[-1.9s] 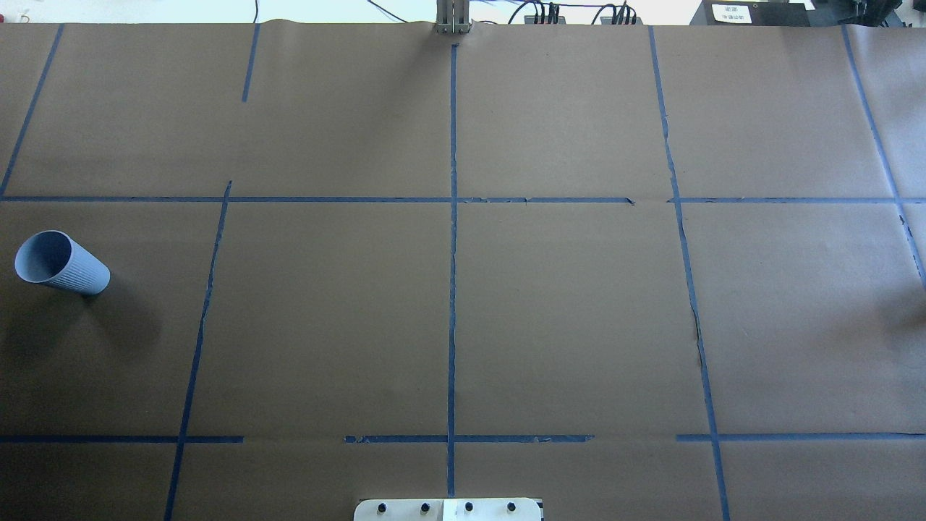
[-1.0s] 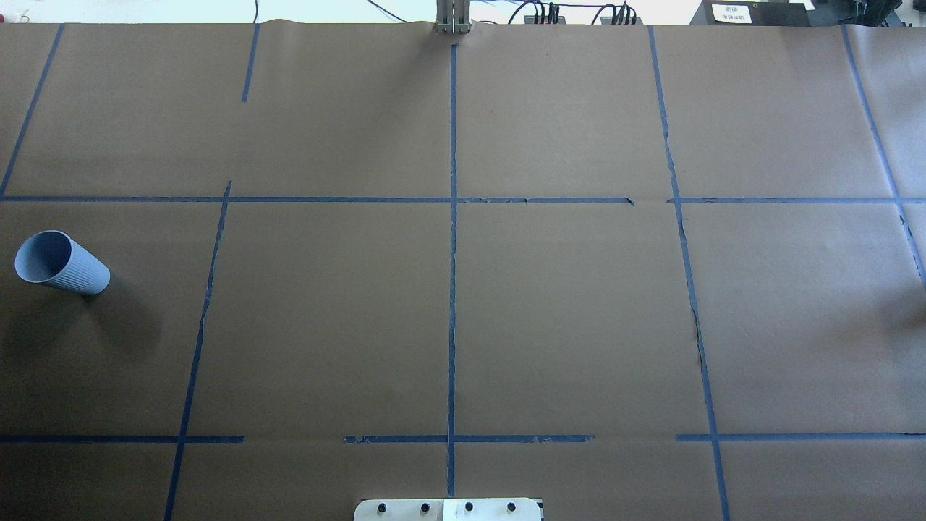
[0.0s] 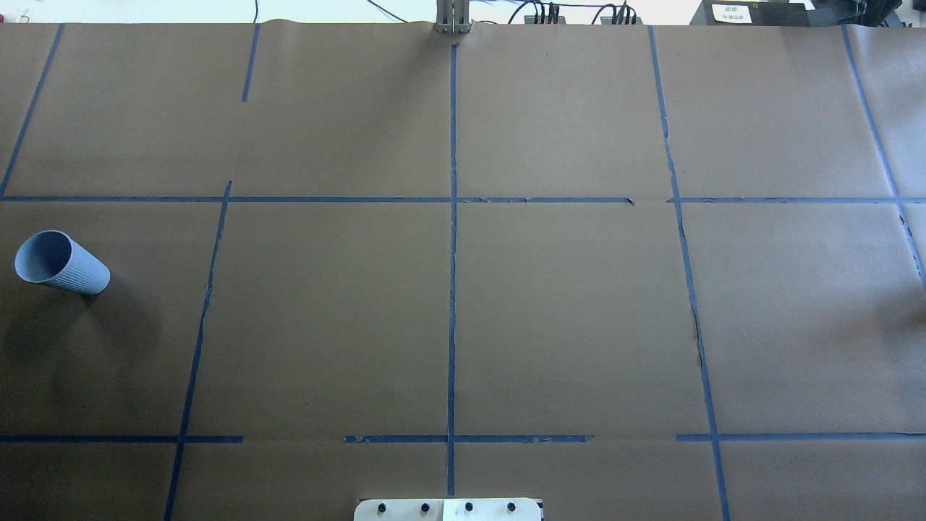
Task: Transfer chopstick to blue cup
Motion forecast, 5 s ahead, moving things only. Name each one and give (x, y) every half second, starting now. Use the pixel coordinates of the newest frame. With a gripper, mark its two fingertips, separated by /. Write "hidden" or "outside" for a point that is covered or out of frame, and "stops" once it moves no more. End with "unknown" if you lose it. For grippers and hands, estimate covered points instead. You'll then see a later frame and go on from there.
blue ribbed cup: (62, 263) (62, 263) (62, 263) (62, 263) (65, 262) (100, 240) (186, 209) (352, 238) (389, 248) (422, 259) (440, 276)
robot's left gripper: outside outside/(13, 235) outside/(41, 258) (2, 271)/(48, 268) (34, 262)/(44, 260) (60, 250)/(63, 249) (181, 207)/(184, 206) (325, 244)/(328, 243) (384, 256)/(387, 255) (411, 272)/(413, 272) (421, 278)/(425, 278)

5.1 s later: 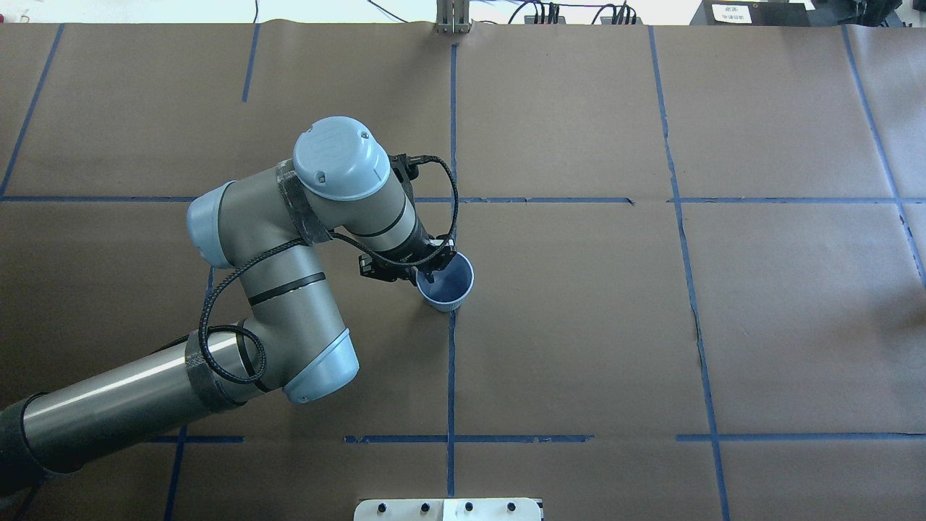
robot's left gripper: (420, 279)/(427, 277) (389, 258)/(441, 245) (325, 218)/(392, 194) (236, 204)/(305, 183) (202, 196)/(271, 177) (193, 200)/(262, 182) stops

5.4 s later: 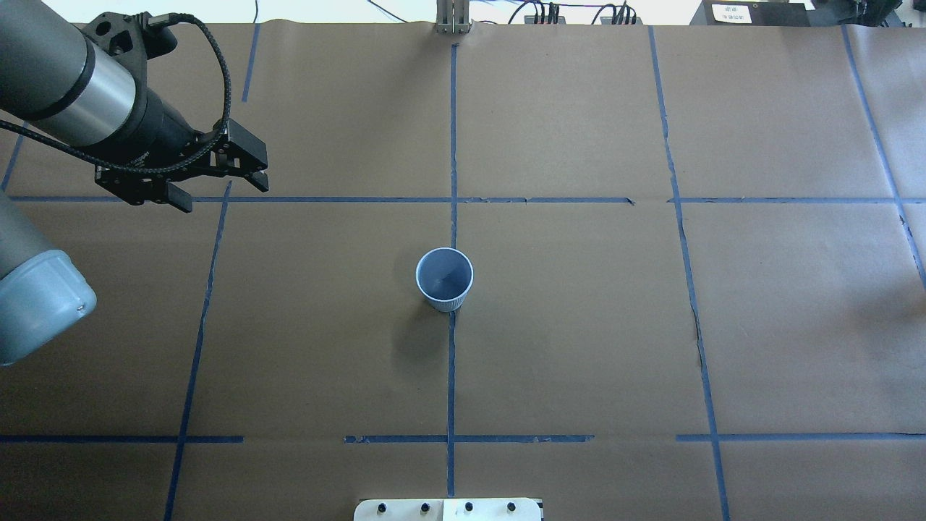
pink chopstick: hidden hidden (894, 87) (741, 120) (652, 154) (504, 247) (441, 281) (437, 288) (436, 298) stops
robot's left gripper: (193, 204)/(263, 185) (181, 208)/(250, 190) (124, 195)/(195, 185) (20, 166)/(93, 167) outside outside outside outside outside outside outside
robot's right gripper: outside outside outside (751, 120)/(759, 121) (593, 194)/(601, 195) (483, 261)/(490, 263) (430, 289)/(438, 290) (427, 295)/(436, 297) (405, 278)/(460, 289) (491, 233)/(560, 247) (652, 201)/(718, 203)

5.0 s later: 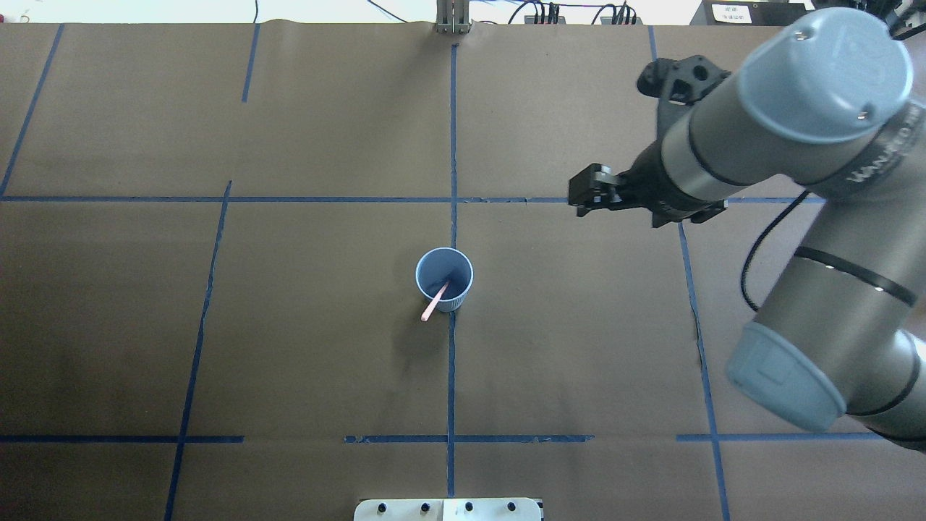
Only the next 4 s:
robot's right gripper: (642, 202)/(709, 206) (829, 183)/(893, 176) (922, 178)/outside outside outside outside stops

